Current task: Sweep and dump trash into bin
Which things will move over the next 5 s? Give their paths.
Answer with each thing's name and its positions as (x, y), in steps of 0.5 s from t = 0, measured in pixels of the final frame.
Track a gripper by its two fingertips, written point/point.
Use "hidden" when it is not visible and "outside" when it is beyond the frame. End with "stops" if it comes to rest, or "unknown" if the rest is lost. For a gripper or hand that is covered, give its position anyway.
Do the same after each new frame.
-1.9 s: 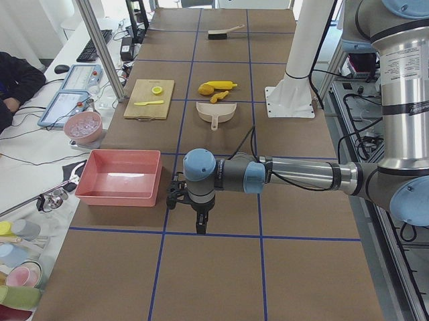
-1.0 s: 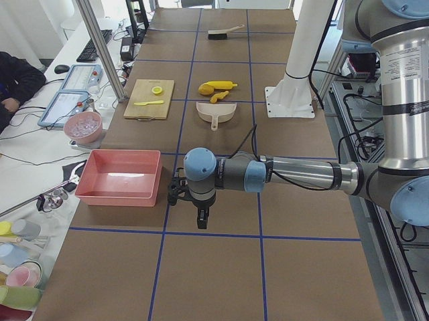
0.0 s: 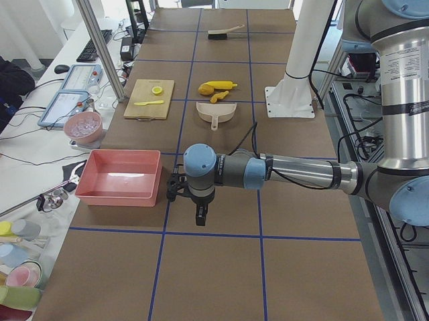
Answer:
robot's left gripper: (202, 220)/(205, 197) (189, 197)/(197, 176) (173, 152)/(187, 137) (177, 123)/(194, 113) (181, 109)/(199, 103) (186, 107)/(204, 104) (198, 104)/(215, 102) (204, 110)/(221, 111) (211, 112)/(227, 111) (209, 114)/(225, 113) (204, 118)/(221, 116)
robot's right gripper: outside outside (227, 0)/outside (228, 1)/outside (226, 2)/outside (227, 8)/(228, 2) (233, 16)/(234, 10) (236, 21)/(236, 16) (236, 27)/(236, 21) (237, 31)/(237, 25) (239, 33)/(239, 27)

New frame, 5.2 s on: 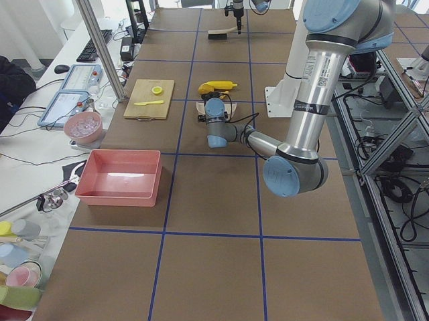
hand brush with black bristles: (222, 33) (222, 32) (222, 32) (219, 34) (213, 39) (211, 49) (212, 60) (216, 67) (218, 72) (219, 76) (220, 80)
robot's right gripper: (240, 32)/(240, 26) (241, 31)/(241, 26) (242, 30)/(242, 28) (242, 29)/(241, 27) (237, 33)/(236, 31) (234, 44)/(233, 42) (236, 55)/(235, 53) (241, 62)/(240, 60) (243, 68)/(243, 66) (245, 73)/(245, 70) (245, 76)/(245, 74)

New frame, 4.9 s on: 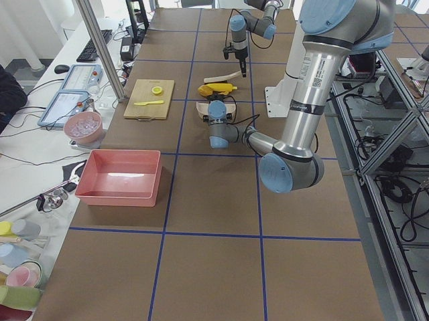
hand brush with black bristles: (220, 80) (219, 81) (218, 83) (216, 85) (215, 82) (215, 80) (214, 78) (218, 79) (222, 82) (225, 87) (223, 90)
yellow corn cob: (221, 88) (221, 90) (221, 93) (221, 95) (221, 97) (221, 98) stops
brownish toy potato: (205, 90) (204, 93) (202, 95) (201, 98) (202, 99) (203, 100) (203, 101) (203, 101) (203, 101) (203, 102) (204, 105)
toy ginger root: (219, 96) (221, 98) (222, 100) (223, 102) (223, 104) (224, 106) stops
robot's right gripper: (245, 75)/(245, 73) (244, 79)/(244, 76) (243, 80)/(243, 78) (243, 81)/(242, 79) (242, 82)/(242, 80) (242, 79)/(242, 77) (240, 69)/(239, 66) (239, 67)/(238, 65) (250, 74)/(249, 72) (251, 78)/(250, 76) (250, 81)/(249, 78)

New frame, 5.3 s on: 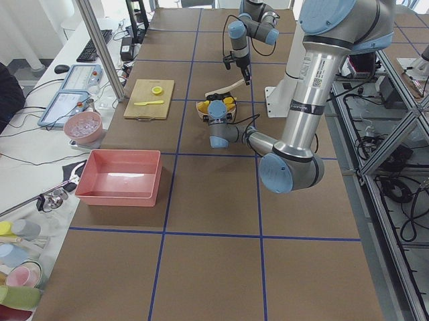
beige dustpan: (216, 112) (216, 112) (216, 112) (216, 112) (216, 112) (216, 112) (215, 111) (214, 111) (201, 106) (187, 101) (172, 99)
hand brush with black bristles: (223, 92) (220, 93) (217, 89) (215, 84) (211, 73) (209, 59) (209, 46) (209, 35) (211, 34) (212, 32) (214, 32)
yellow corn cob: (221, 101) (220, 103) (220, 103) (220, 103) (220, 103) (219, 103) (218, 103) (216, 102) (200, 98) (185, 94) (168, 92)
brownish toy potato: (204, 107) (205, 108) (205, 108) (205, 108) (205, 108) (205, 109) (206, 109) (206, 109) (195, 105) (184, 102) (172, 101)
toy ginger root: (225, 108) (225, 110) (225, 110) (225, 110) (225, 110) (224, 109) (224, 108) (223, 107) (209, 102) (196, 97) (180, 93)
robot's left gripper: (210, 119)/(225, 118) (209, 119)/(225, 118) (209, 119)/(225, 118) (209, 119)/(225, 118) (209, 119)/(225, 118) (209, 120)/(225, 119) (212, 120)/(222, 119) (215, 119)/(220, 118) (214, 112)/(220, 112) (202, 107)/(208, 106) (183, 106)/(189, 103)
robot's right gripper: (249, 83)/(247, 81) (246, 85)/(245, 82) (243, 84)/(242, 82) (239, 76)/(238, 74) (236, 65)/(235, 63) (231, 50)/(231, 48) (230, 35)/(230, 33) (232, 28)/(231, 26) (233, 29)/(233, 26) stops

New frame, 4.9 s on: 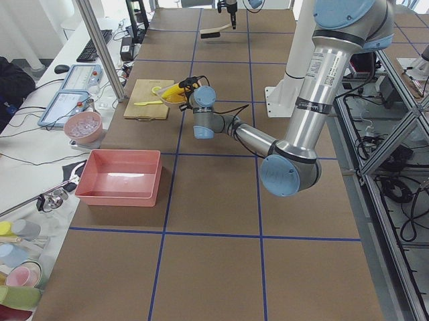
beige dustpan: (176, 98) (153, 103) (136, 110) (138, 120) (139, 129) (140, 134) (141, 130) (145, 112) (149, 101) (151, 97) (170, 97)
yellow corn cob: (172, 90) (148, 99) (130, 114) (128, 145) (127, 175) (125, 194) stops
brownish toy potato: (176, 99) (154, 111) (139, 124) (139, 140) (140, 156) (139, 170) (134, 179) stops
toy ginger root: (184, 92) (162, 97) (144, 108) (136, 135) (129, 163) (122, 180) (116, 178) stops
robot's left gripper: (187, 105)/(193, 103) (163, 109)/(167, 105) (154, 120)/(156, 113) (159, 126)/(157, 119) (161, 126)/(157, 120) (160, 125)/(155, 119) (161, 122)/(157, 115) (166, 115)/(166, 108) (164, 113)/(169, 108) (163, 111)/(170, 109) (170, 110)/(177, 110)
robot's right gripper: (235, 27)/(235, 25) (235, 29)/(235, 27) (236, 31)/(236, 29) (237, 32)/(236, 30) (237, 33)/(237, 30) (237, 33)/(237, 27) (238, 32)/(237, 25) (235, 25)/(235, 19) (233, 15)/(233, 9) (234, 5)/outside (235, 0)/outside

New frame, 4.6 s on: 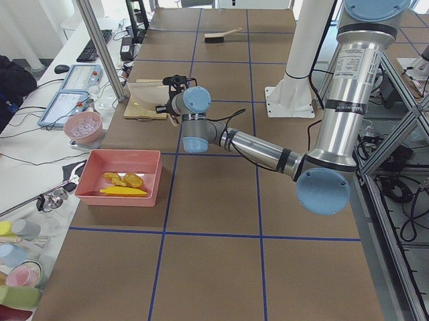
beige dustpan: (151, 96) (177, 97) (197, 100) (206, 104) (215, 109) (219, 112) stops
robot's left gripper: (162, 110)/(170, 109) (177, 109)/(184, 109) (207, 112)/(213, 112) (220, 116)/(226, 116) (220, 117)/(226, 117) (216, 120)/(222, 120) (213, 119)/(219, 119) stops
robot's right gripper: (235, 4)/outside outside outside outside outside outside outside outside (227, 1)/outside stops

